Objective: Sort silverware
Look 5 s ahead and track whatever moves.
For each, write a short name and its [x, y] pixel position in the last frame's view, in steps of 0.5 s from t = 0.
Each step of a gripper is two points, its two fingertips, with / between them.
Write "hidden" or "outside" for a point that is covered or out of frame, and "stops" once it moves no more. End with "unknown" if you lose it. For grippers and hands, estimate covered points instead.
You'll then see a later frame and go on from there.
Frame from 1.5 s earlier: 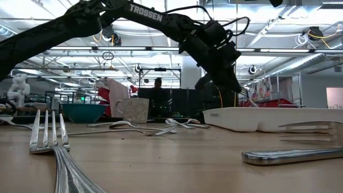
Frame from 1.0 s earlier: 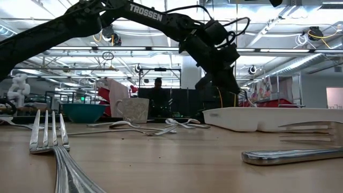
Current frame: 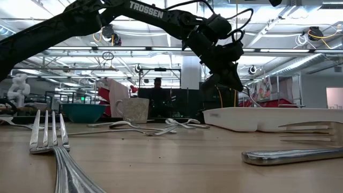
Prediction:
silver fork: [251, 98] [243, 100] [236, 102] [232, 108] [232, 113] [232, 113] [232, 113] [232, 113] [232, 113] hidden hidden
robot's left gripper: [243, 88]/[243, 89] [240, 88]/[240, 89] [230, 97]/[229, 97] [231, 95]/[228, 98] [220, 76]/[216, 81] outside outside outside outside outside outside
robot's right gripper: outside outside outside outside [250, 4]/[252, 15] [256, 54]/[265, 57] [228, 74]/[236, 78] [230, 94]/[234, 98] [227, 104]/[229, 108] [222, 103]/[223, 105] [226, 117]/[226, 117]

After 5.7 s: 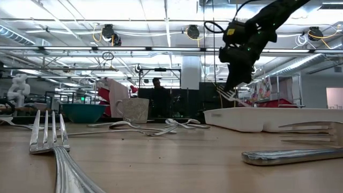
silver fork: [235, 99] [248, 105] hidden hidden hidden hidden hidden hidden hidden hidden hidden
silver fork: [328, 133] [328, 133] [328, 133] [328, 133] [328, 133] [328, 133] [330, 133] [312, 109] [271, 65] [267, 84] [263, 102]
robot's left gripper: outside outside outside outside [126, 1]/outside [120, 34]/[120, 17] [104, 53]/[105, 38] [102, 62]/[105, 50] [105, 63]/[109, 51] [107, 63]/[113, 52] [106, 63]/[113, 53]
robot's right gripper: [224, 91]/[224, 91] [239, 95]/[239, 95] [247, 110]/[248, 111] [231, 74]/[234, 81] [293, 38]/[291, 52] [304, 74]/[299, 85] [309, 123]/[308, 129] [310, 133]/[310, 133] [229, 51]/[229, 51] [243, 78]/[243, 78] [239, 95]/[239, 95]

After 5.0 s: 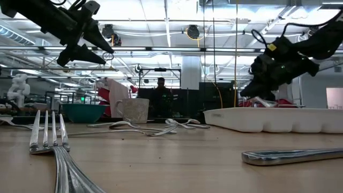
silver spoon: [183, 124] [183, 124] [183, 124] [183, 124] [183, 124] [183, 124] [183, 124] [183, 124] [183, 124] [185, 123] [187, 116]
robot's left gripper: [106, 63]/[113, 53] [106, 69]/[114, 60] [107, 71]/[114, 62] [108, 70]/[116, 61] [108, 69]/[116, 60] [113, 65]/[119, 54] [118, 57]/[124, 45] [118, 57]/[123, 46] [116, 59]/[122, 48] [115, 61]/[121, 52] [114, 62]/[120, 52]
robot's right gripper: [239, 95]/[239, 95] [235, 106]/[235, 106] [236, 108]/[238, 112] [227, 66]/[229, 73] [313, 63]/[315, 70] [265, 24]/[267, 40] [190, 78]/[197, 84] [193, 97]/[190, 95] [190, 112]/[184, 109] [193, 127]/[190, 124] [194, 118]/[194, 118]

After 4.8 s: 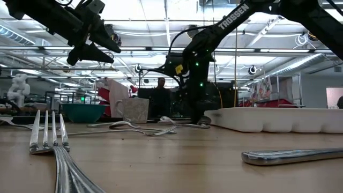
silver spoon: [188, 122] [185, 108] [220, 72] [233, 83] [247, 94] [244, 101] hidden hidden hidden hidden hidden
robot's right gripper: [194, 124]/[194, 124] [194, 110]/[194, 110] [220, 78]/[220, 78] [234, 85]/[234, 85] [256, 99]/[256, 99] [248, 99]/[248, 99] [241, 105]/[241, 105] [236, 112]/[236, 112] [230, 114]/[226, 115] [223, 110]/[213, 110] [188, 79]/[188, 81]

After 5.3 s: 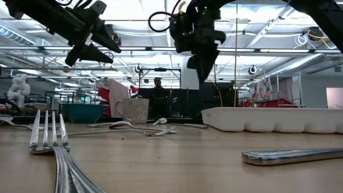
robot's left gripper: [113, 62]/[121, 53] [113, 62]/[120, 53] [112, 61]/[120, 53] [112, 61]/[120, 53] [116, 57]/[124, 48] [117, 69]/[125, 60] [86, 113]/[98, 110] [56, 95]/[49, 97] [31, 99]/[23, 103] [7, 97]/[29, 98] outside/[26, 114]
robot's right gripper: [206, 79]/[202, 83] [239, 56]/[233, 62] [239, 25]/[237, 27] [232, 75]/[228, 74] [185, 54]/[190, 56] [176, 63]/[179, 66] [217, 19]/[219, 24] outside/[242, 5] [250, 22]/[250, 27] [250, 25]/[249, 30] [252, 20]/[251, 26]

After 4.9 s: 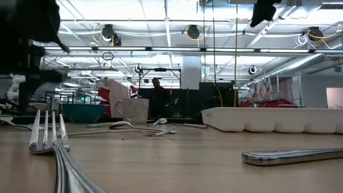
silver knife: [4, 120] [4, 120] [4, 120] [4, 120] [4, 120] [4, 120] [4, 120] [4, 120] [4, 120] [31, 121] [86, 82]
slim silver utensil: [23, 126] [23, 126] [23, 126] [23, 126] [23, 126] [23, 126] [23, 126] [23, 126] [23, 126] [52, 126] [63, 125]
robot's left gripper: outside/[21, 113] [13, 109]/[38, 110] [28, 97]/[48, 98] [48, 102]/[39, 108] [28, 101]/[8, 103] [13, 96]/outside [12, 111]/outside [19, 111]/[5, 114] [16, 123]/[2, 130] [22, 124]/[22, 125] [65, 96]/[65, 96]
robot's right gripper: [252, 21]/[251, 27] [255, 17]/[253, 23] [254, 16]/[253, 22] [246, 13]/[246, 19] [244, 12]/[245, 19] [243, 11]/[245, 18] [243, 11]/[244, 18] [244, 11]/[244, 18] [246, 5]/[244, 13] outside/[242, 7] outside/[241, 6]

